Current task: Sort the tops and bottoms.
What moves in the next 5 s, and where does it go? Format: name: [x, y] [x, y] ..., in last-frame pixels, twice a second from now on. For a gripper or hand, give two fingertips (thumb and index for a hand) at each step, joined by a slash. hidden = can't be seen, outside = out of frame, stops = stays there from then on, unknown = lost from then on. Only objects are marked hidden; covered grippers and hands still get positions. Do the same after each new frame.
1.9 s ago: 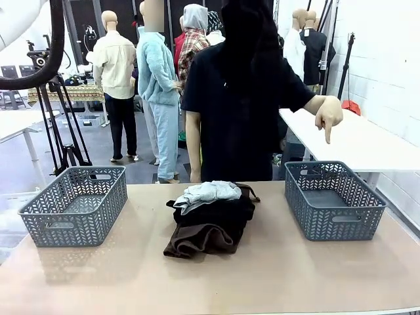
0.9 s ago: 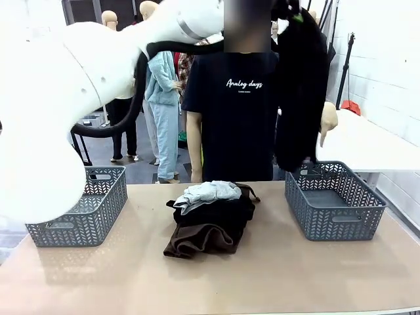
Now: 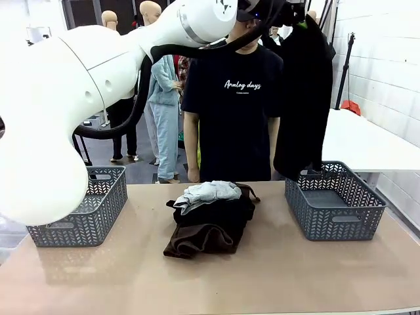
black garment: [304, 97] [312, 110] [321, 118] [330, 161] [329, 180] [329, 183] [329, 188] [329, 194] [329, 199] [330, 202] [330, 203]
hand on the left: [198, 182]/[195, 190] [203, 172]/[205, 180] outside outside outside outside outside outside outside outside outside
robot's left gripper: [303, 26]/[300, 27] [306, 39]/[302, 40] [319, 47]/[315, 48] [329, 99]/[326, 99] [330, 135]/[327, 135] [329, 136]/[326, 136] [326, 152]/[323, 152] [321, 168]/[318, 168] [327, 168]/[314, 166] [333, 165]/[310, 162] [332, 166]/[309, 162]

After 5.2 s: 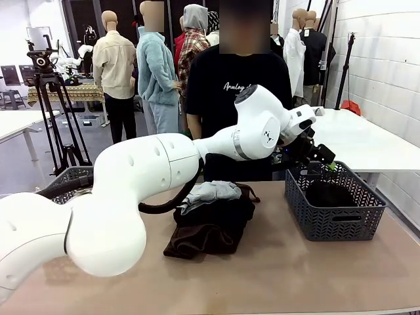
robot's left gripper: [332, 165]/[309, 162] [332, 166]/[309, 162] [332, 166]/[309, 162] [332, 166]/[309, 162] [332, 166]/[309, 162] [332, 166]/[309, 162] [331, 160]/[307, 155] [314, 140]/[291, 130] [310, 158]/[286, 145] [273, 154]/[250, 142] [198, 158]/[176, 145]

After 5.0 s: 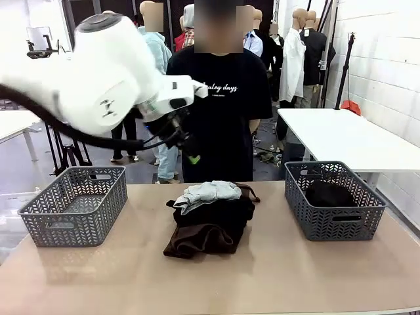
robot's left gripper: [198, 158]/[176, 145] [192, 162]/[170, 148] [164, 148]/[140, 142] [145, 158]/[123, 149] [147, 162]/[125, 152] stops
robot's right gripper: outside outside outside outside outside outside [351, 132]/[338, 135] [328, 135]/[313, 138] [317, 119]/[306, 126] [245, 122]/[240, 131] [226, 149]/[222, 158]

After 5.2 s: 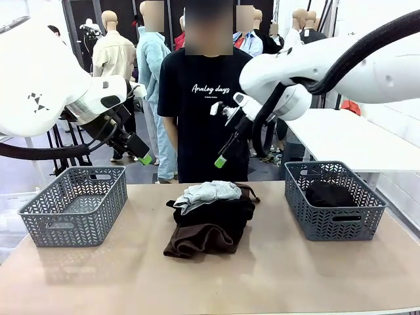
light gray garment: [207, 195] [207, 195] [207, 195] [207, 195] [207, 195] [208, 195] [208, 194] [208, 193] [210, 185] [212, 164] [213, 168]
robot's right gripper: [220, 157]/[216, 167] [219, 170]/[215, 181] [214, 180]/[210, 190] [216, 183]/[212, 193] [218, 187]/[216, 197] [218, 192]/[217, 196] [218, 189]/[218, 190] [218, 191]/[217, 191] [218, 162]/[218, 163] [217, 128]/[217, 129] [218, 135]/[218, 135]

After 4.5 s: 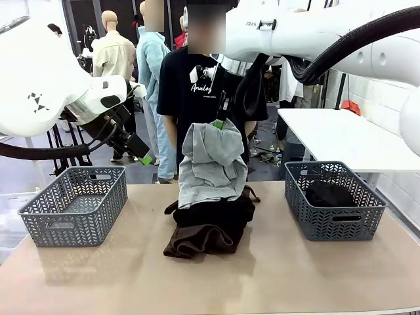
light gray garment: [212, 164] [213, 168] [236, 116] [228, 117] [221, 114] [224, 117] stops
hand on the left: outside outside outside outside outside outside outside outside [177, 178]/[172, 184] [157, 164]/[152, 172] [132, 147]/[127, 156]
robot's right gripper: [217, 128]/[217, 129] [218, 135]/[218, 135] [233, 79]/[233, 81] [226, 73]/[226, 75] [221, 77]/[221, 78] stops

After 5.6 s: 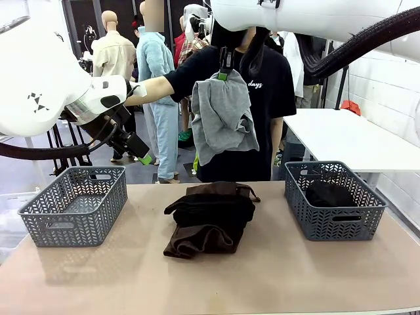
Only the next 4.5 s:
light gray garment: [224, 116] [224, 116] [224, 116] [224, 116] [186, 112] [123, 106] [151, 109] [125, 119] [93, 144] [94, 148]
hand on the left: [102, 126]/[96, 137] [102, 126]/[96, 137] [101, 126]/[96, 137] [102, 126]/[96, 137] [99, 124]/[93, 135] [94, 121]/[87, 131] [92, 123]/[87, 133] [95, 125]/[90, 136] [107, 128]/[102, 138] [129, 131]/[125, 140]
robot's left gripper: [147, 161]/[125, 152] [147, 161]/[125, 152] [120, 162]/[100, 151] [58, 161]/[35, 149] [52, 164]/[29, 151] stops
robot's right gripper: [222, 77]/[222, 78] [222, 77]/[222, 78] [222, 77]/[222, 78] [222, 77]/[222, 78] [194, 67]/[194, 68] [134, 68]/[134, 69] [146, 62]/[146, 64] [125, 77]/[126, 79] [94, 102]/[94, 103] [97, 102]/[97, 104]

